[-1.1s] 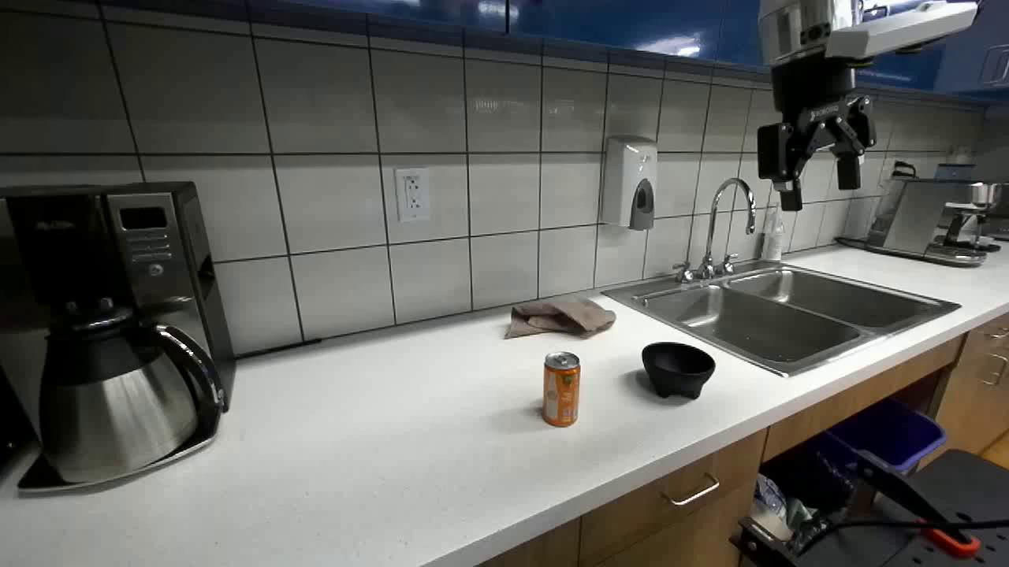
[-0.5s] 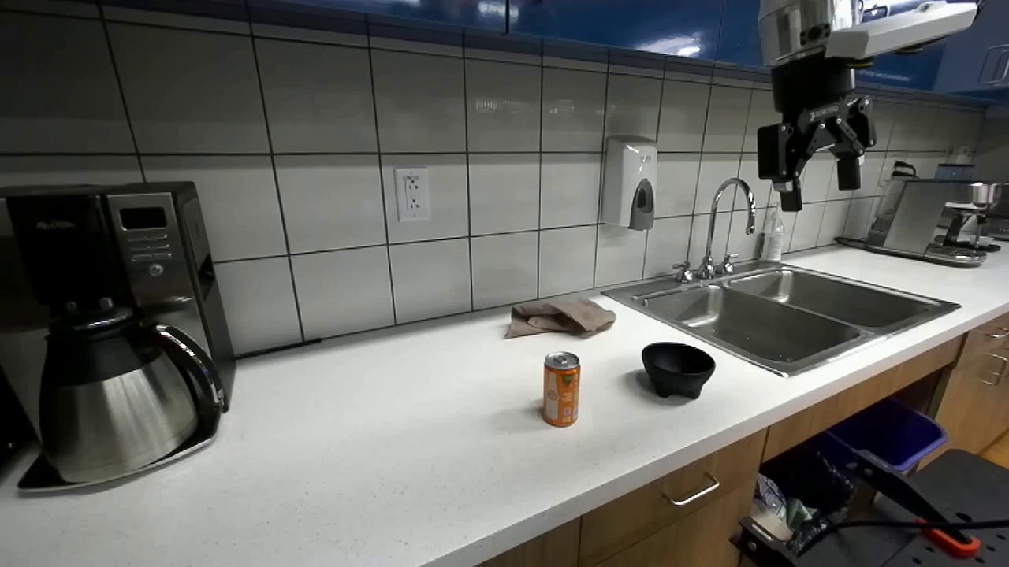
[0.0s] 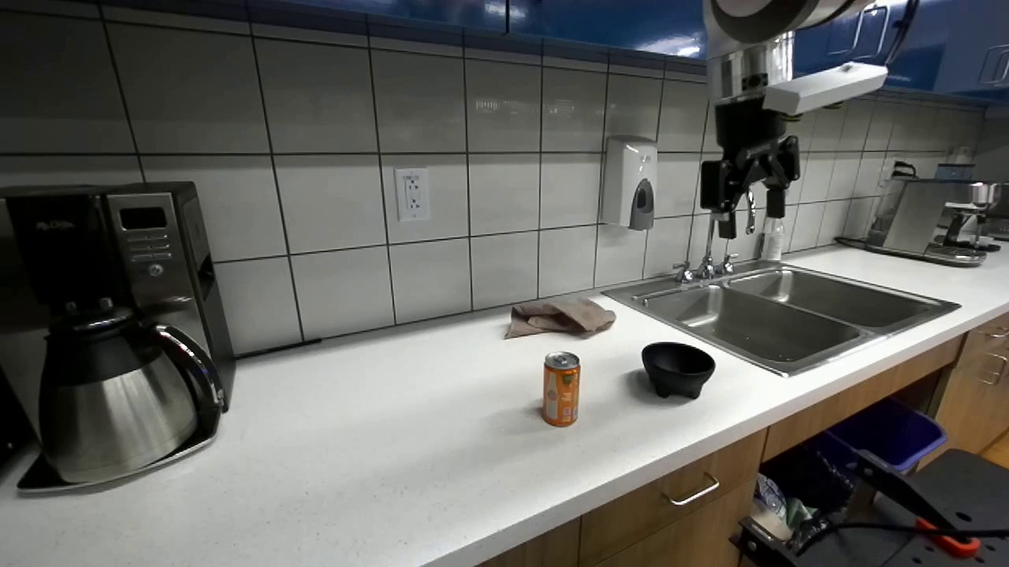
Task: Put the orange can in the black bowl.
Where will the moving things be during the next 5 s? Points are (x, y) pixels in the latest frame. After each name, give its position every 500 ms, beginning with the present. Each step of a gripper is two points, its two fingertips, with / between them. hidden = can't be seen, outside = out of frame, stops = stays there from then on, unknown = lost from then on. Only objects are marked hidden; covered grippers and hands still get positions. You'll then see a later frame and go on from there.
gripper: (771, 218)/(730, 238) (705, 255)/(669, 277) (669, 284)/(629, 304) (638, 316)/(595, 338) (614, 338)/(572, 362) (602, 352)/(561, 376) (591, 362)/(550, 386) (585, 368)/(545, 392) (582, 368)/(542, 392) (583, 370)/(543, 394) (575, 378)/(548, 393)

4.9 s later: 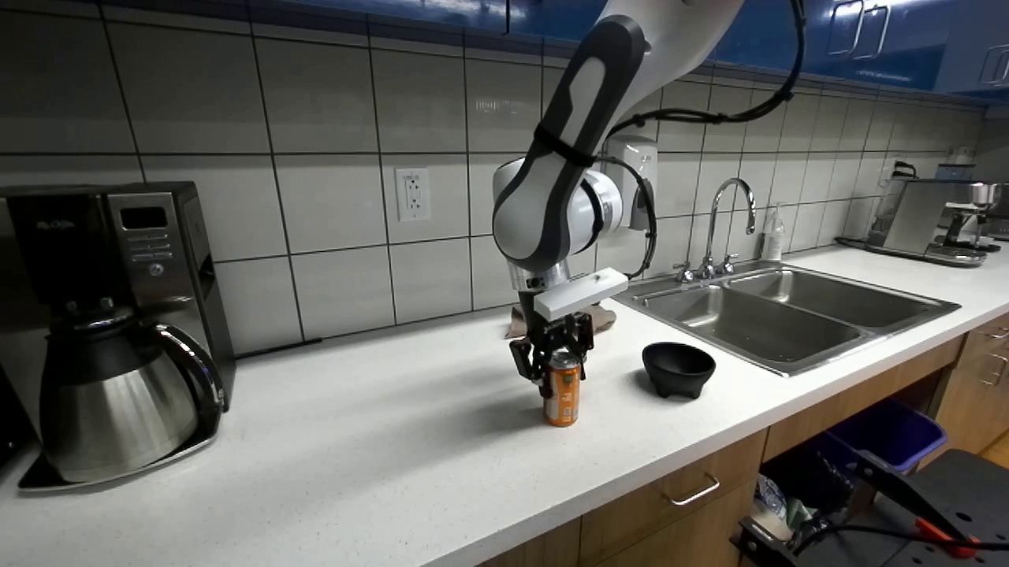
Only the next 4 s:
orange can: (561, 387) (569, 365) (612, 342) (658, 318) (671, 327) (675, 345) (676, 352) stops
gripper: (578, 377)/(547, 396) (581, 361)/(555, 376) (623, 311)/(596, 323) (677, 304)/(649, 316) (688, 322)/(661, 335) (691, 341)/(664, 355) (690, 349)/(664, 363) (691, 338)/(654, 358) (690, 298)/(651, 316)

